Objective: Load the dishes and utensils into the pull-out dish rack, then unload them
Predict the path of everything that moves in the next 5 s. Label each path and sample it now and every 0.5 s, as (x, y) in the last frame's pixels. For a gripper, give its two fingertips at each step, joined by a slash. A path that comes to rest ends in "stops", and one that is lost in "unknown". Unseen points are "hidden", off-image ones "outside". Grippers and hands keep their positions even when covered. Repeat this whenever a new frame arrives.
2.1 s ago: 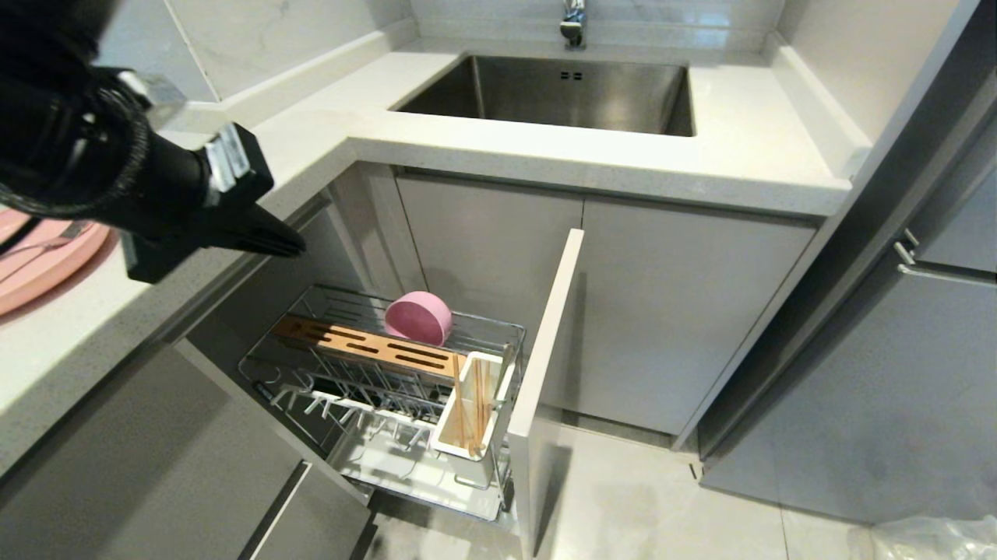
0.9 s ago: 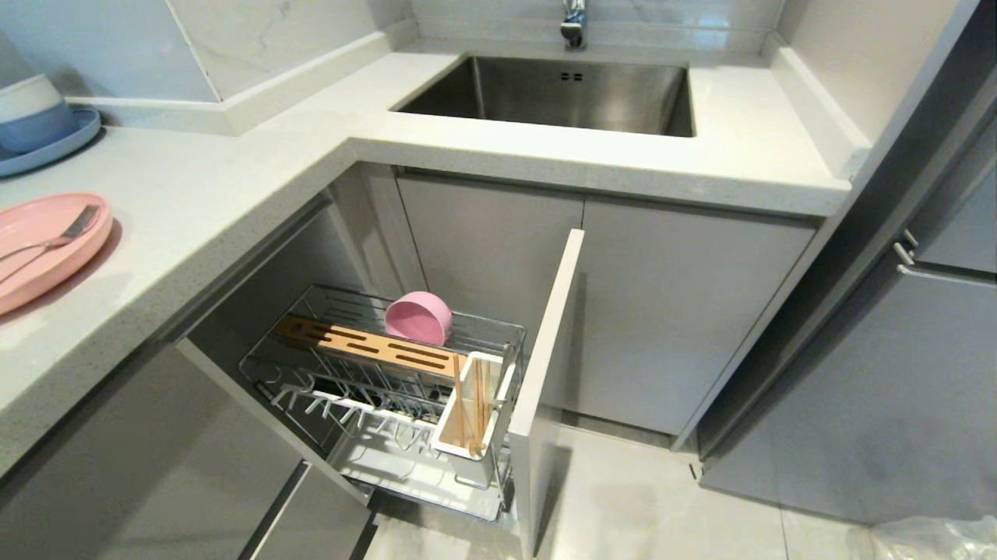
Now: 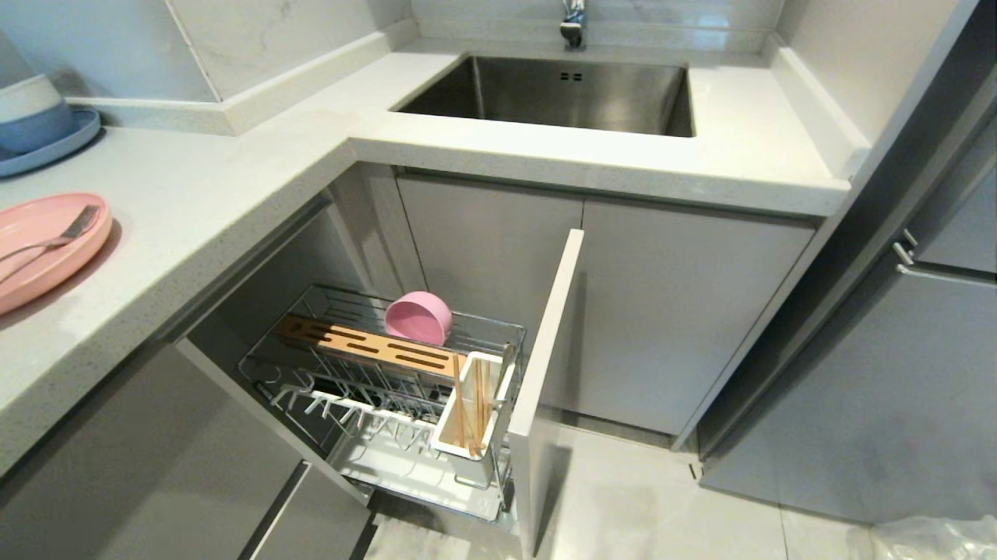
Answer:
metal fork: (19, 252) (19, 252) (19, 252) (19, 252) (19, 252) (19, 252) (19, 252) (18, 252) (11, 252) (4, 231) (0, 135)
robot's left gripper: outside outside outside outside outside outside outside/(10, 279) outside/(10, 281) outside outside outside

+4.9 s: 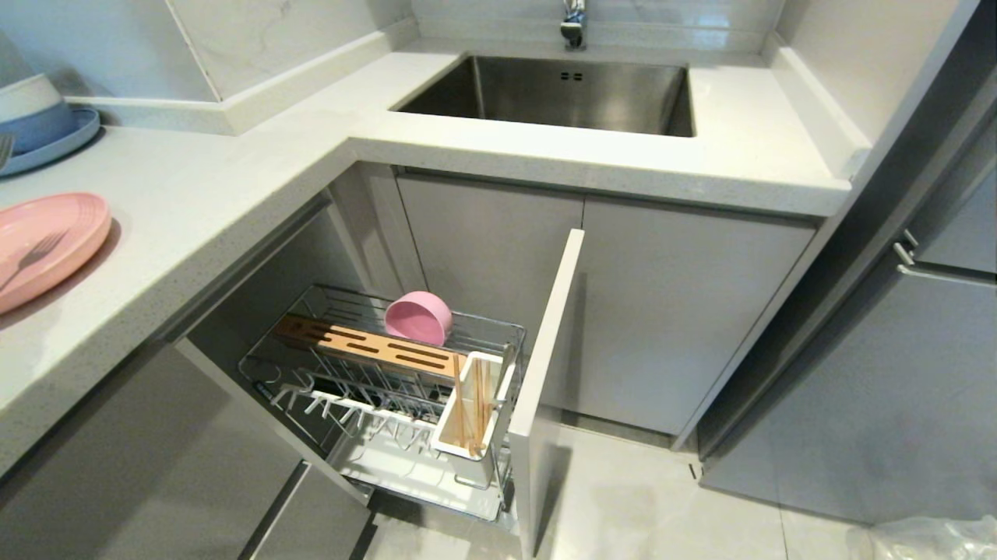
metal fork: (0, 156) (21, 106) (122, 188) (214, 302) (295, 325) (375, 348) (427, 362) (439, 365) (443, 372) (441, 379) (441, 387)
robot's left gripper: outside outside (102, 232)/(102, 230) (262, 300)/(263, 299) (331, 303)/(333, 302) (396, 342)/(398, 342) (433, 365)/(435, 365) (444, 364)/(445, 364) (447, 372)/(448, 372) (440, 381)/(442, 381) (441, 389)/(443, 390)

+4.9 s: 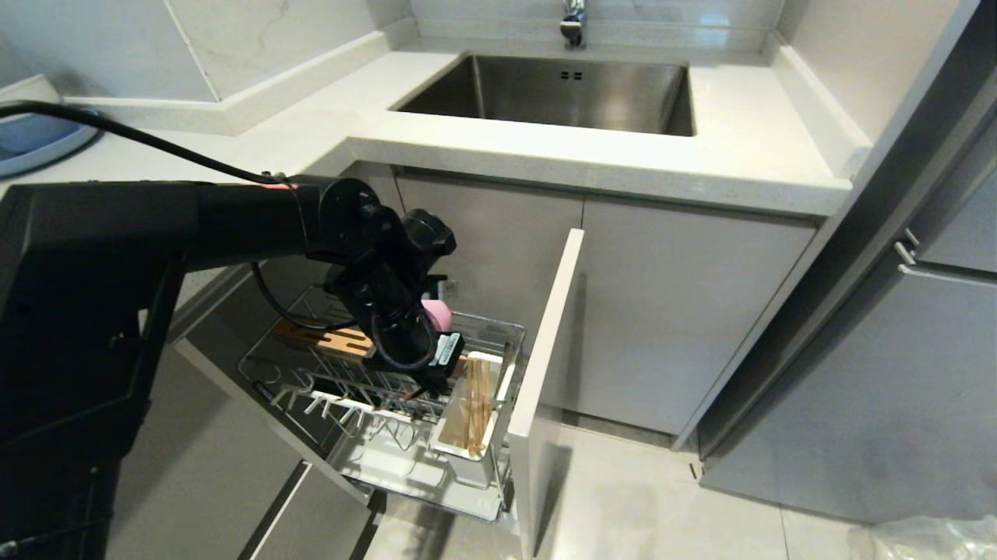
metal fork: (439, 384) (446, 393) (450, 397) (453, 401) (457, 405) (458, 406) (458, 402) stops
robot's left gripper: (438, 388)/(440, 388) (447, 396)/(449, 396) (452, 398)/(454, 399) (454, 400)/(456, 400) (456, 404)/(458, 404) (458, 407)/(460, 407) (453, 407)/(465, 408) (436, 401)/(480, 407) (406, 374)/(468, 382) (401, 347)/(423, 349) (365, 298)/(367, 298)

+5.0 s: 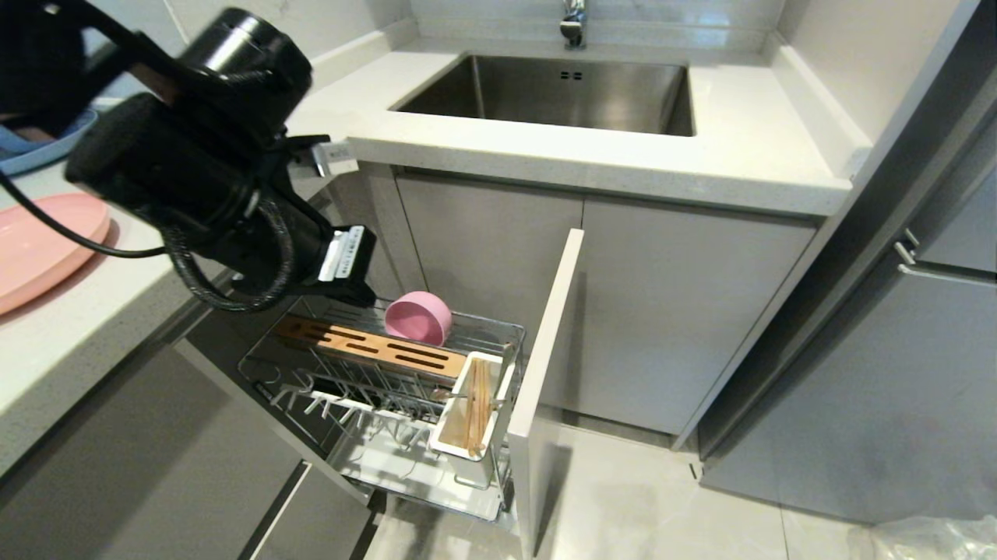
robot's left gripper: (365, 298)/(367, 298) (219, 191)/(221, 191) (17, 103)/(19, 102) outside (60, 160)/(63, 160) (78, 172)/(104, 170) (50, 188)/(139, 180) (29, 205)/(141, 199) (12, 212)/(135, 205) (8, 214)/(134, 208) (40, 217)/(112, 213)

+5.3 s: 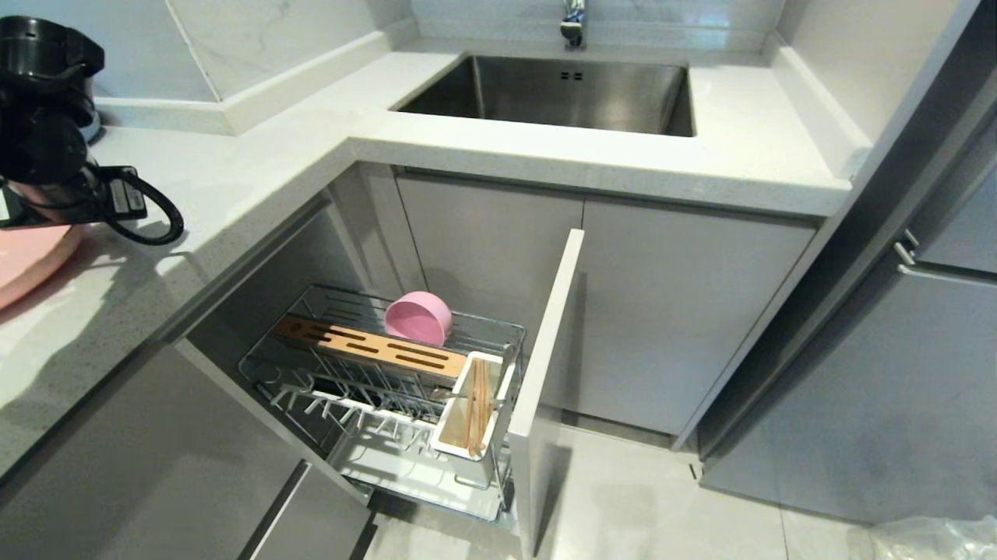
pink plate: (0, 255) (0, 249) hidden hidden (65, 236) (194, 221) (386, 203) (419, 238) (416, 289) (404, 309) (391, 329)
robot's left gripper: (74, 215)/(79, 214) (58, 201)/(64, 201) outside outside outside (173, 35)/(176, 28) (393, 44)/(396, 37) (390, 123)/(392, 118) (383, 204)/(384, 200) (346, 223)/(347, 220) (340, 256)/(341, 253)

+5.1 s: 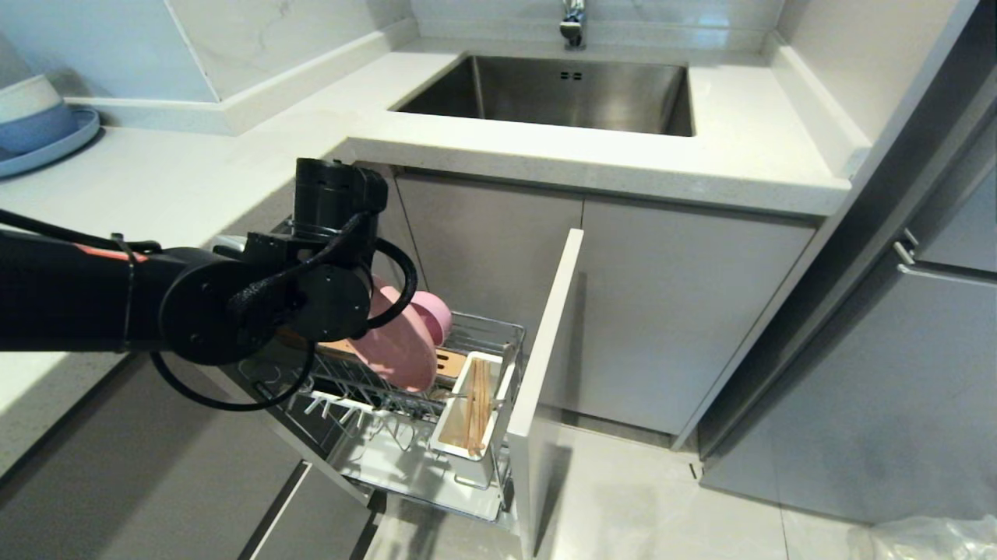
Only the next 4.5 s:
pink plate: (388, 334) (394, 349) (391, 351) (390, 339) (387, 341) (382, 356) (381, 352) (383, 343) (389, 344) (394, 350)
robot's left gripper: (343, 262)/(344, 259) (350, 279)/(351, 276) (347, 282)/(347, 278) (339, 265)/(339, 262) (332, 277)/(332, 273) (337, 292)/(337, 288) (328, 277)/(328, 273) (326, 280)/(327, 276) (328, 284)/(328, 281) (334, 292)/(334, 288)

